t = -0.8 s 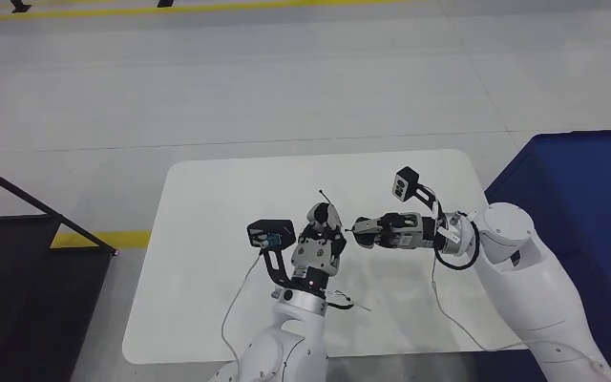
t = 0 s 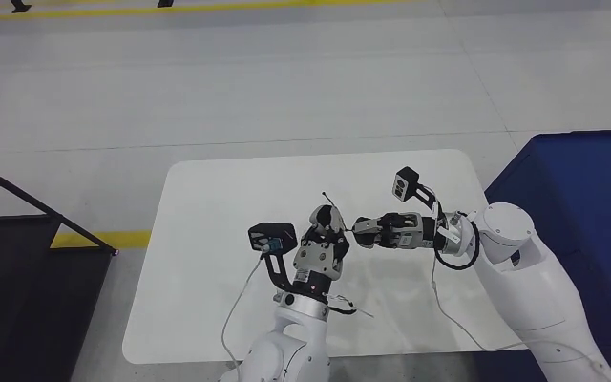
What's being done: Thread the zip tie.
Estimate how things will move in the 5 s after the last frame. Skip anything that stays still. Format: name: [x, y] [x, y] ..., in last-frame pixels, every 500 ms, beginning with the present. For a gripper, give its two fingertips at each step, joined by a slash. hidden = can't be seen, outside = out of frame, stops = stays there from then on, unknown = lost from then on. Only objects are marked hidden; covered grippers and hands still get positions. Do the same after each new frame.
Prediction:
black zip tie: [337, 210] [339, 212] [341, 212] [343, 211] [350, 203] [350, 203] [351, 203] [351, 202] [353, 201] stops
black zip tie: [368, 229] [368, 229] [370, 226] [372, 223] [375, 217] [375, 214] [376, 214] [376, 214] [376, 214] [377, 213] [381, 204]
robot's left gripper: [335, 206]/[335, 206] [336, 207]/[337, 207] [336, 205]/[337, 205] [333, 206]/[342, 205] [272, 199]/[332, 187] [276, 203]/[350, 219] [298, 208]/[367, 228] [327, 206]/[362, 218] [335, 209]/[357, 217] [347, 213]/[349, 213] [347, 214]/[348, 214]
robot's right gripper: [351, 229]/[351, 229] [351, 229]/[351, 229] [352, 225]/[352, 225] [352, 222]/[352, 223] [358, 212]/[358, 212] [358, 212]/[358, 212] [358, 212]/[358, 212] [358, 212]/[358, 212] [358, 212]/[358, 212] [358, 212]/[358, 212] [363, 200]/[363, 201]

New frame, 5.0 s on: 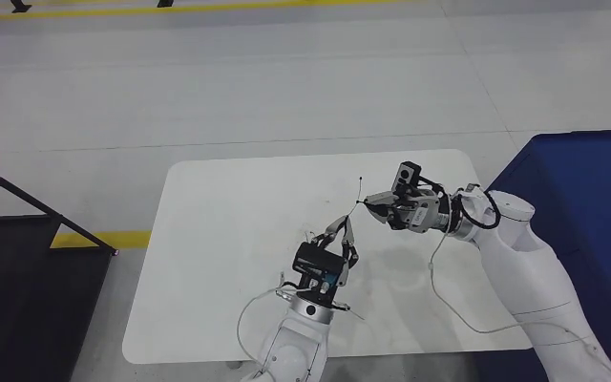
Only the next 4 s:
black zip tie: [357, 202] [356, 209] [359, 210] [341, 303] [352, 222] [336, 219] [311, 241] [291, 260] [286, 265]
black zip tie: [381, 204] [390, 191] [392, 192] [390, 286] [381, 214] [348, 213] [315, 240] [310, 249] [310, 251]
robot's left gripper: [347, 214]/[348, 214] [347, 217]/[347, 217] [297, 208]/[351, 220] [234, 211]/[288, 194] [250, 202]/[307, 200] [241, 197]/[298, 186] stops
robot's right gripper: [363, 200]/[363, 201] [376, 186]/[375, 187] [378, 188]/[377, 189] [370, 287]/[369, 287] [378, 179]/[377, 180] [332, 217]/[332, 217] [306, 221]/[314, 230] [340, 165]/[361, 182] [390, 151]/[409, 158]

